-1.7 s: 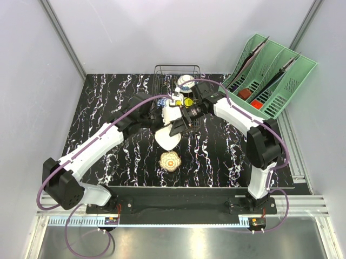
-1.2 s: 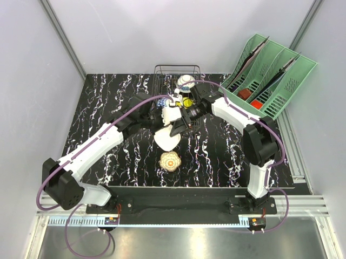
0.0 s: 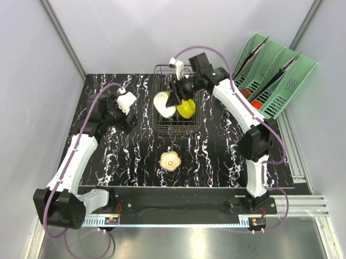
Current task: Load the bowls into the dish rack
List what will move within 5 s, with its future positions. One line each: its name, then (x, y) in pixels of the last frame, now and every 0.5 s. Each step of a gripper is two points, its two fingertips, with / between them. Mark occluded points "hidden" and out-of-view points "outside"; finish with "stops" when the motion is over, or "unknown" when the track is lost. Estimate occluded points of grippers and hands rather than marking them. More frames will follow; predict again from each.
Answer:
lime green square bowl with white interior: (164, 104) (169, 93) (174, 82) (169, 83) stops
robot's left gripper: (124, 110)/(137, 123) (126, 129)/(137, 141) (125, 131)/(136, 142) (125, 131)/(136, 142) (124, 133)/(135, 142) (124, 133)/(135, 142) (123, 133)/(135, 142) (124, 133)/(135, 142) (125, 133)/(136, 143) (147, 144)/(153, 159) (158, 139)/(163, 152)
robot's right gripper: (167, 106)/(172, 102) (175, 90)/(181, 83) (175, 85)/(180, 77) (170, 86)/(174, 77) (169, 88)/(173, 79) (169, 93)/(175, 79) (169, 96)/(176, 82) (168, 92)/(179, 81) (174, 76)/(189, 68) (194, 97)/(208, 83) (207, 112)/(222, 97)

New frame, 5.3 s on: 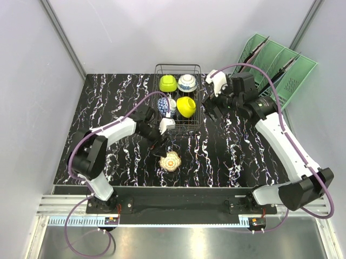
small flower-shaped patterned bowl: (170, 161) (170, 161) (169, 163) (161, 146) (160, 137) (163, 136) (163, 135) (164, 135) (164, 136) (164, 135) (164, 133)
robot's left gripper: (162, 145)/(166, 156) (165, 152)/(168, 158) (166, 157)/(166, 157) (160, 142)/(160, 142) (157, 129)/(157, 129) (160, 129)/(160, 129) (161, 128)/(161, 128) (161, 127)/(161, 127) (162, 128)/(162, 128) (162, 128)/(162, 128) (161, 125)/(161, 125)
robot's right gripper: (206, 112)/(220, 98) (204, 110)/(218, 96) (203, 110)/(217, 96) (197, 113)/(209, 101) (182, 117)/(187, 115) (169, 129)/(173, 129) (166, 134)/(169, 134) (164, 133)/(167, 132) (165, 133)/(167, 134) (166, 134)/(167, 136) (168, 128)/(168, 132)

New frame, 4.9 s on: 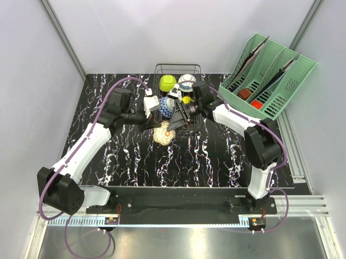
small flower-shaped patterned bowl: (164, 133) (164, 132) (163, 132) (163, 132) (163, 121) (166, 105) (173, 98) (180, 92) (182, 90) (178, 93) (176, 94)
robot's left gripper: (161, 125)/(161, 125) (161, 124)/(161, 124) (160, 123)/(161, 126) (157, 116)/(163, 130) (122, 96)/(137, 106) (127, 110)/(141, 119) (135, 117)/(148, 127) (135, 118)/(147, 128) stops
robot's right gripper: (167, 130)/(167, 133) (169, 127)/(168, 130) (169, 127)/(169, 129) (169, 128)/(169, 130) (167, 118)/(168, 119) (168, 100)/(173, 98) (177, 87)/(183, 84) (182, 89)/(188, 85) (179, 90)/(185, 86) (176, 93)/(182, 89) (174, 95)/(185, 86)

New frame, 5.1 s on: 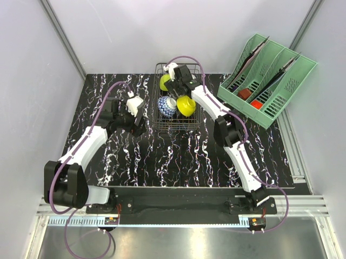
lime green square bowl with white interior: (168, 83) (168, 82) (167, 81) (167, 81) (167, 81) (167, 81) (167, 82) (167, 87) (166, 94) (166, 98) (165, 99)
small flower-shaped patterned bowl: (175, 94) (175, 94) (173, 95) (172, 95) (172, 95) (172, 95) (172, 97) (172, 101) (172, 109) (172, 113) (172, 114)
wire dish rack: (177, 98) (177, 98) (177, 98) (177, 98) (177, 98) (177, 98) (177, 100) (177, 104) (177, 112) (177, 116) (177, 117)
blue zigzag bowl: (167, 106) (166, 106) (165, 107) (165, 107) (165, 107) (165, 107) (166, 108) (167, 113) (167, 122) (166, 127) (166, 129)
yellow bowl: (186, 106) (186, 106) (185, 106) (185, 106) (185, 106) (185, 106) (185, 108) (186, 112) (187, 121) (187, 126) (187, 128)
white bowl with blue floral pattern: (187, 83) (187, 83) hidden hidden (187, 83) (187, 83) (187, 84) (187, 88) (187, 95) (187, 99) (187, 100)
robot's left gripper: (134, 119)/(146, 130) (134, 120)/(146, 130) (134, 119)/(146, 129) (134, 119)/(146, 129) (133, 107)/(146, 117) (141, 108)/(153, 117) (144, 109)/(156, 119) (147, 116)/(158, 127) (145, 125)/(156, 137) (143, 130)/(153, 143) (119, 97)/(136, 111)
robot's right gripper: (174, 95)/(185, 86) (173, 95)/(185, 86) (168, 93)/(180, 85) (170, 89)/(183, 82) (188, 81)/(204, 74) (199, 113)/(213, 105) (199, 118)/(213, 110) (202, 126)/(215, 118) (202, 138)/(214, 129) (202, 143)/(215, 132) (214, 117)/(231, 104)

